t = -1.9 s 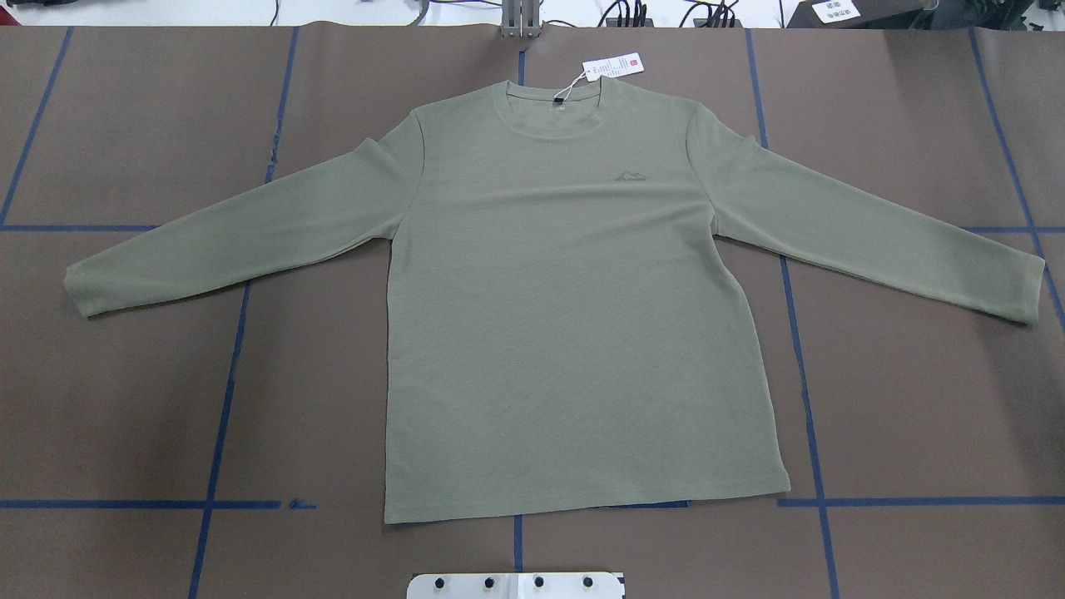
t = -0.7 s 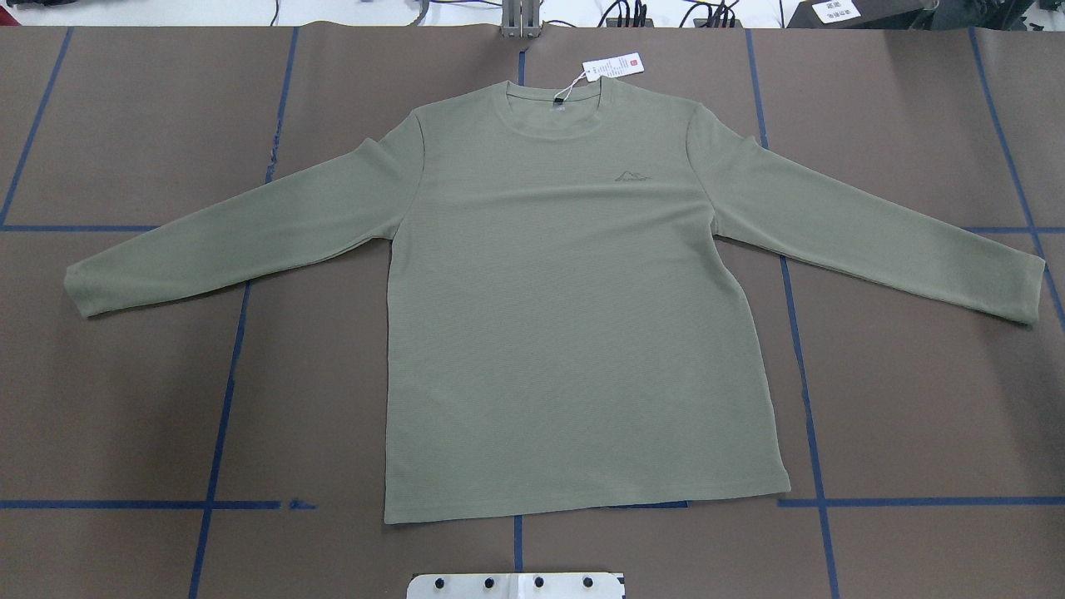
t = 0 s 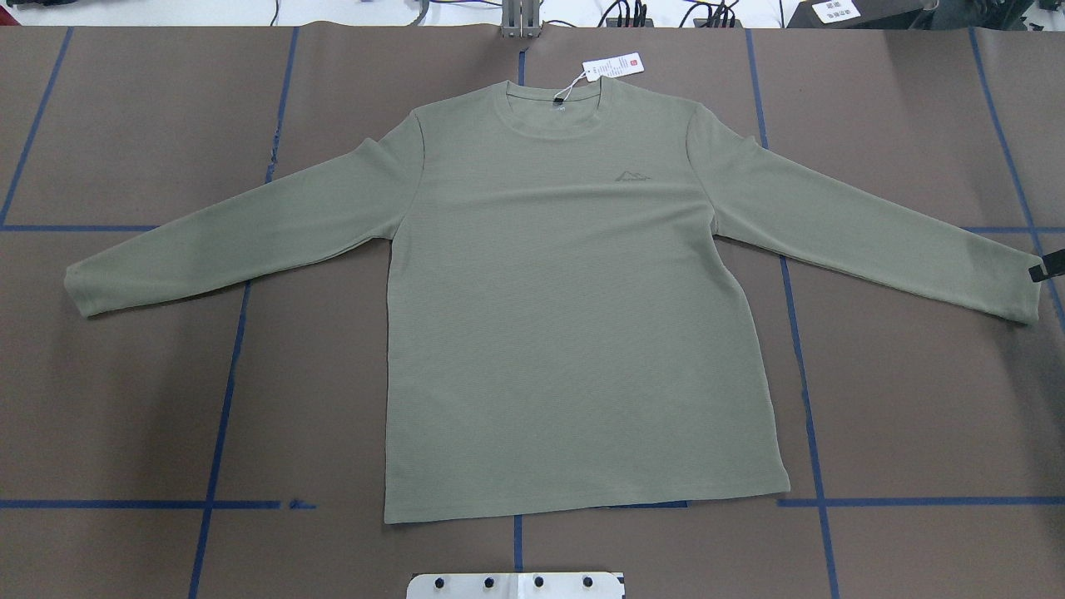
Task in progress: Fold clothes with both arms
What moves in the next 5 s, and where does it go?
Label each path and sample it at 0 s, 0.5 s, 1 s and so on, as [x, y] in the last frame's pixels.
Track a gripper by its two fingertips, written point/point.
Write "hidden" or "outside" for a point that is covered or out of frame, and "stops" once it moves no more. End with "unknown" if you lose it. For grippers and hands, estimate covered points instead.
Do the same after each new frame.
green long-sleeve shirt: [566, 286] [566, 286] [566, 286] [566, 286] [566, 286] [565, 286] [565, 286] [557, 285] [543, 286] [530, 290] [529, 290]
robot's right gripper: [1042, 277]/outside [1022, 290]/outside [1024, 295]/outside [1023, 297]/outside [1022, 298]/outside [1026, 298]/[1045, 296] [1008, 277]/[1010, 277] [911, 182]/[912, 182] [694, 113]/[696, 113] [478, 132]/[480, 132] [410, 199]/[411, 199]

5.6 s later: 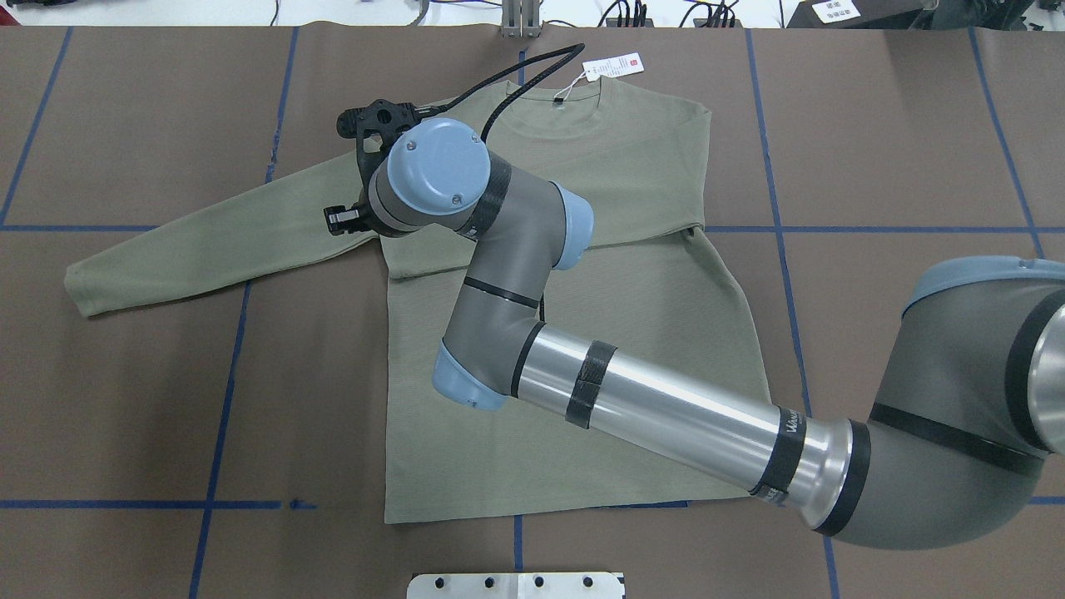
green long-sleeve shirt: [527, 291] [527, 291] [527, 291] [527, 291] [527, 291] [527, 291] [527, 291] [530, 291] [539, 292] [552, 295] [560, 298]
robot's left gripper: outside outside outside/[48, 243] [47, 287]/[103, 270] [50, 291]/[107, 275] [51, 291]/[105, 275] [80, 288]/[98, 283] [105, 283]/[106, 283] [198, 225]/[199, 225] [346, 153]/[347, 152] [537, 133]/[538, 132]
robot's right gripper: [356, 224]/[395, 217] [367, 214]/[435, 210] [567, 183]/[636, 182] [732, 165]/[801, 159] [761, 164]/[830, 158] [764, 164]/[832, 159] [770, 168]/[838, 163] [785, 171]/[854, 166] [854, 199]/[924, 190] [922, 235]/[990, 224] [945, 249]/[1014, 239]

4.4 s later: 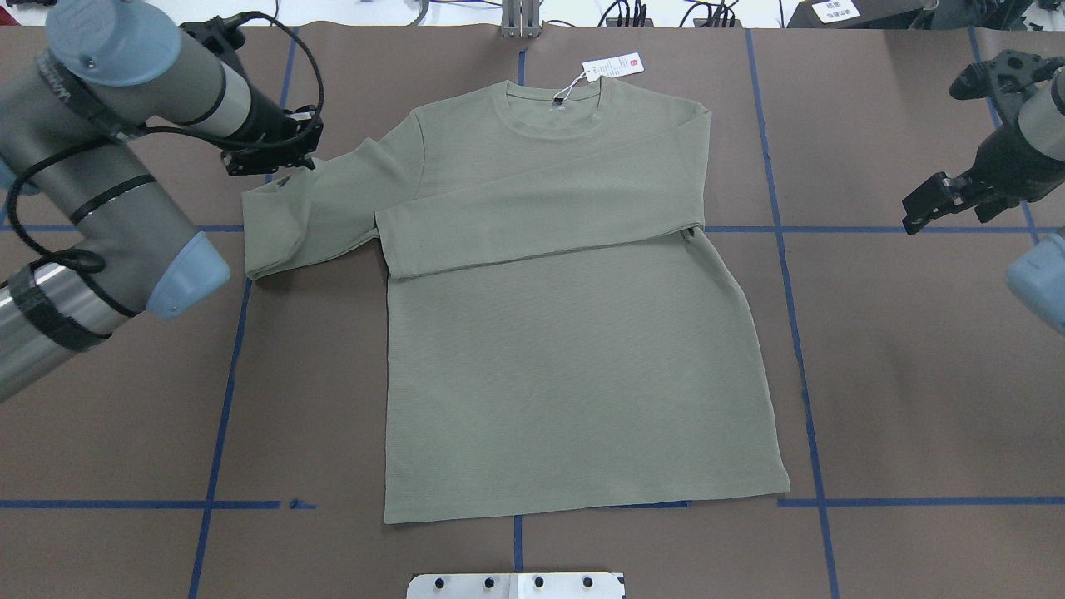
green long-sleeve shirt: [551, 295] [558, 297] [566, 300] [571, 302] stops
robot's left gripper: [308, 165]/[310, 164] [497, 122]/[498, 121] [639, 198]/[639, 197] [667, 225]/[668, 224] [741, 244]/[742, 242] [707, 252]/[755, 215] [610, 253]/[669, 223] [455, 274]/[523, 262] [368, 310]/[437, 305] [352, 323]/[421, 318] [352, 328]/[421, 322]
robot's right gripper: [910, 229]/[979, 218] [943, 247]/[1012, 237] [946, 250]/[1014, 240] [945, 249]/[1013, 239] [942, 246]/[1010, 237] [937, 242]/[1005, 233] [893, 232]/[961, 232] [818, 294]/[881, 301] [762, 409]/[826, 416] [745, 474]/[809, 476] [746, 482]/[807, 484]

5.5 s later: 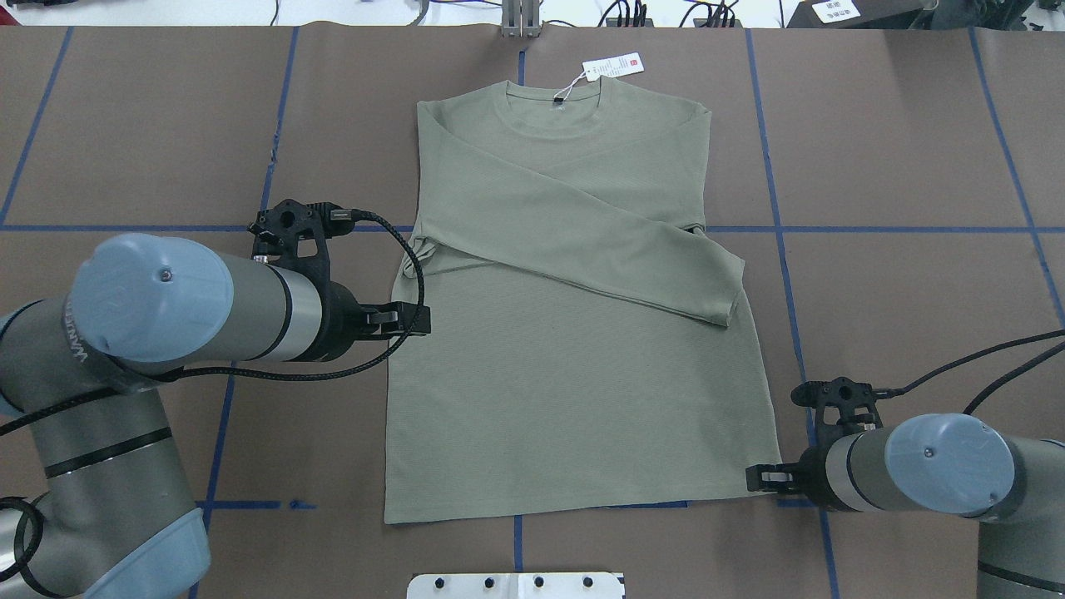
green long-sleeve shirt: [574, 304] [574, 304] [574, 304] [574, 304] [574, 304] [574, 304] [574, 304] [574, 304] [572, 316] [569, 330] [566, 363]
robot's left gripper: [353, 331]/[422, 325] [354, 332]/[422, 326] [360, 367]/[428, 361] [368, 484]/[436, 472] [362, 512]/[425, 499] [360, 506]/[421, 493] [364, 503]/[416, 492] [378, 501]/[406, 495] [398, 499]/[400, 498] [390, 503]/[391, 502] [357, 574]/[359, 574]
robot's right gripper: [754, 483]/[803, 485] [771, 483]/[785, 484] [769, 477]/[772, 477] [765, 470]/[767, 470] [763, 469]/[765, 469] [763, 466]/[765, 466] [764, 465]/[766, 465] [765, 463]/[767, 464] [765, 463]/[768, 463] [768, 469]/[770, 469] [800, 538]/[802, 538]

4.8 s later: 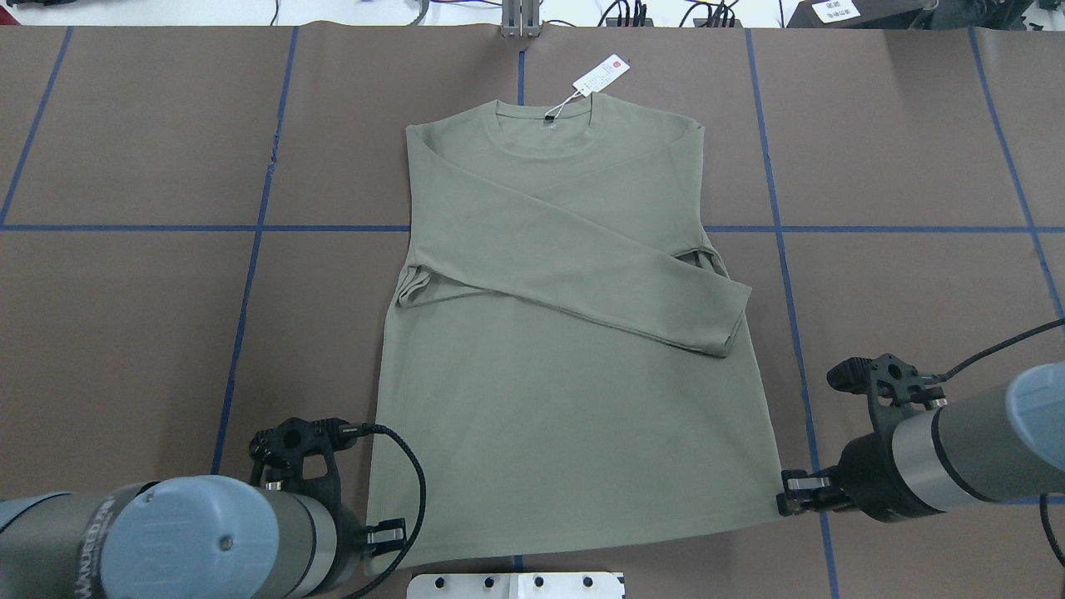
green long-sleeve shirt: [567, 338] [564, 384] [561, 349] [557, 289] [555, 272] [554, 261] [554, 256] stops
robot's left gripper: [372, 537]/[374, 536] [338, 597]/[340, 597] [339, 500]/[341, 500] [340, 343]/[341, 343] [348, 238]/[350, 237] [361, 194]/[363, 194] [353, 187]/[354, 187] [359, 171]/[360, 171] [375, 165]/[377, 165] [354, 163]/[389, 156] [329, 153]/[392, 142]
robot's right gripper: [779, 505]/[781, 505] [810, 556]/[812, 556] [776, 450]/[778, 450] [750, 282]/[752, 283] [705, 186]/[707, 186] [710, 170]/[712, 170] [731, 150]/[733, 150] [712, 136]/[714, 137] [698, 129]/[701, 131] [685, 127]/[725, 141] [687, 189]/[742, 206]

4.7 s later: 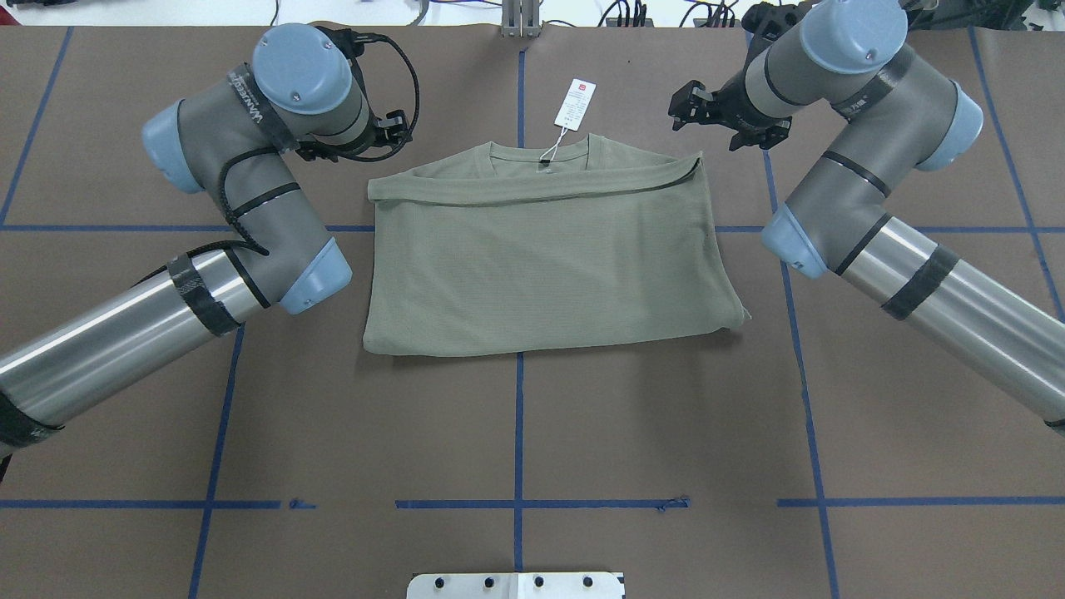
green long-sleeve shirt: [554, 251] [554, 251] [554, 251] [553, 251] [557, 254] [598, 305] [649, 385] [656, 404] stops
robot's left gripper: [342, 156]/[390, 147] [329, 155]/[394, 142] [327, 157]/[393, 144] [324, 159]/[390, 147] [324, 161]/[389, 149] [324, 162]/[389, 150] [322, 163]/[388, 151] [340, 188]/[405, 177] [404, 314]/[465, 293] [436, 401]/[494, 372] [432, 400]/[485, 373]
robot's right gripper: [680, 132]/[728, 149] [699, 220]/[755, 236] [706, 295]/[764, 306] [700, 317]/[749, 325] [720, 329]/[724, 329] [747, 405]/[751, 405] [778, 569]/[787, 568] [764, 573]/[815, 567] [752, 452]/[817, 455] [745, 404]/[809, 408] [740, 397]/[804, 402]

